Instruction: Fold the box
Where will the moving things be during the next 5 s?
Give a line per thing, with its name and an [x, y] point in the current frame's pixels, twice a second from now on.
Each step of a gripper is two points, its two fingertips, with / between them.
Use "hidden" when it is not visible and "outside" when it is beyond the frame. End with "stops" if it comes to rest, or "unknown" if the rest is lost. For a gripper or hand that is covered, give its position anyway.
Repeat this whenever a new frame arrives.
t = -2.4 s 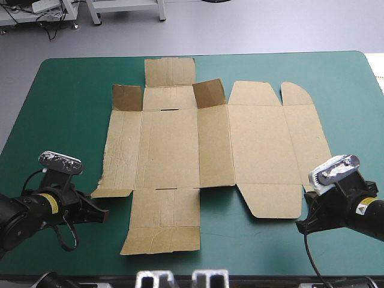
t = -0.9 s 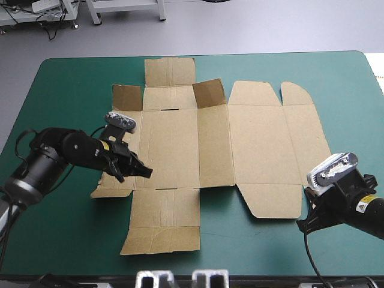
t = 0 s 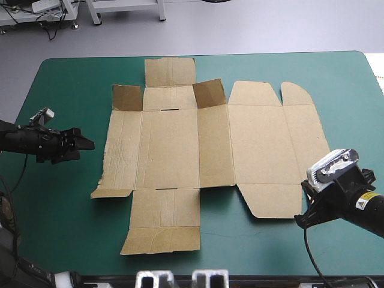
brown cardboard box: [208, 151] [208, 151] [208, 151] [208, 151] [210, 149] [214, 145] [218, 141] [212, 145] [189, 164] [186, 183] [183, 187]
left gripper: [94, 146]/[80, 155] [107, 151]/[95, 160] [123, 153]/[112, 161] [134, 155]/[126, 160] [138, 149]/[134, 152] [141, 132]/[138, 135] [143, 114]/[141, 117] [144, 102]/[143, 105] [145, 100]/[146, 103] [156, 108]/[156, 113] [159, 110]/[158, 114]
right gripper: [301, 184]/[311, 181] [300, 182]/[310, 179] [298, 182]/[308, 178] [297, 182]/[307, 178] [296, 181]/[306, 178] [297, 178]/[306, 174] [297, 175]/[306, 171] [298, 163]/[307, 159] [299, 131]/[307, 127] [292, 72]/[299, 68] [268, 85]/[273, 81]

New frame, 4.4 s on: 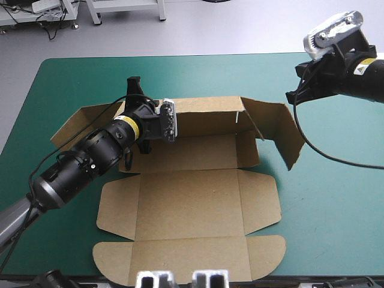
brown cardboard box: [186, 183] [184, 186] [182, 186] [179, 185] [177, 185] [174, 186] [173, 188] [173, 189] [173, 190] [175, 188] [177, 188]
right gripper: [296, 70]/[302, 66] [272, 83]/[277, 79] [259, 94]/[263, 91] [251, 101]/[254, 98] [246, 115]/[248, 112] [241, 133]/[242, 130] [241, 148]/[242, 145] [242, 156]/[244, 152] [236, 162]/[246, 148] [224, 156]/[245, 139] [224, 143]/[243, 134]

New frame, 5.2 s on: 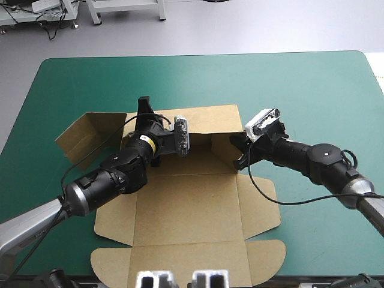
brown cardboard box: [177, 190] [182, 194] [191, 203] [195, 202] [208, 199] [214, 194] [217, 188] [221, 183] [221, 183] [223, 185] [234, 169]
left gripper: [161, 115]/[160, 119] [169, 125]/[168, 129] [170, 151]/[170, 160] [138, 147]/[150, 166] [80, 114]/[96, 121] [61, 108]/[69, 113] [63, 107]/[70, 112] [64, 107]/[71, 112] [65, 107]/[72, 112] stops
right gripper: [230, 139]/[244, 133] [230, 138]/[238, 135] [228, 140]/[235, 136] [231, 137]/[238, 134] [248, 133]/[255, 130] [269, 131]/[275, 128] [260, 115]/[271, 113] [253, 104]/[268, 102] [256, 125]/[276, 119] [249, 133]/[263, 128] [267, 111]/[274, 109]

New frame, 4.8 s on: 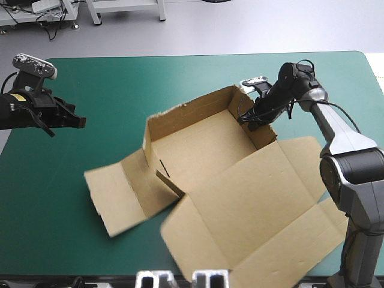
brown cardboard box: [229, 190] [244, 129] [241, 123] [238, 120] [246, 121] [244, 119] [234, 122] [221, 127] [207, 130] [199, 137] [194, 147]
left gripper: [68, 106]/[75, 110] [65, 104]/[73, 109] [89, 101]/[94, 105] [114, 98]/[115, 102] [134, 95]/[134, 98] [145, 92]/[145, 96] [147, 92]/[147, 96] [148, 92]/[147, 97] [146, 94]/[143, 99] [142, 97]/[138, 103] [137, 101]/[131, 107]
right gripper: [250, 128]/[258, 125] [300, 77]/[307, 77] [300, 71]/[307, 72] [299, 66]/[306, 68] [302, 69]/[308, 71] [281, 66]/[287, 68] [266, 67]/[273, 69] [254, 71]/[260, 72] [245, 73]/[251, 74] [237, 78]/[243, 78] [229, 84]/[235, 84]

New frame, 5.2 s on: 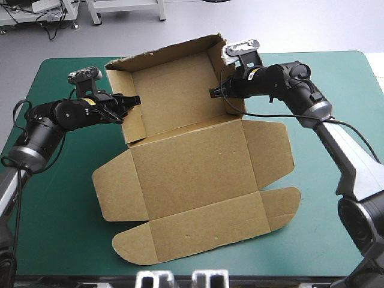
brown cardboard box: [193, 150] [209, 186] [199, 191] [203, 194] [200, 193] [200, 193] [200, 193] [200, 193] [200, 193] [233, 196] [283, 164]
left gripper: [136, 103]/[128, 109] [150, 141]/[141, 144] [147, 143]/[140, 143] [152, 149]/[146, 149] [159, 150]/[133, 143] [142, 134]/[124, 129] [87, 130]/[103, 135] [63, 182]/[81, 184] [62, 189]/[80, 190] [61, 187]/[78, 189] [57, 185]/[74, 187]
right gripper: [226, 86]/[233, 86] [241, 129]/[247, 128] [238, 140]/[244, 139] [239, 143]/[246, 141] [227, 142]/[252, 135] [234, 123]/[257, 115] [246, 118]/[265, 109] [232, 126]/[255, 118] [229, 136]/[250, 129] [245, 127]/[252, 123] [312, 99]/[319, 98]

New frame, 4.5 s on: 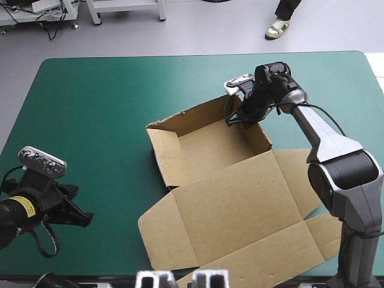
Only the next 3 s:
brown cardboard box: [235, 196] [287, 161] [321, 146] [330, 146] stops
right gripper: [246, 126]/[253, 123] [318, 96]/[324, 95] [365, 94]/[372, 94] outside outside outside [310, 209]/[328, 203]

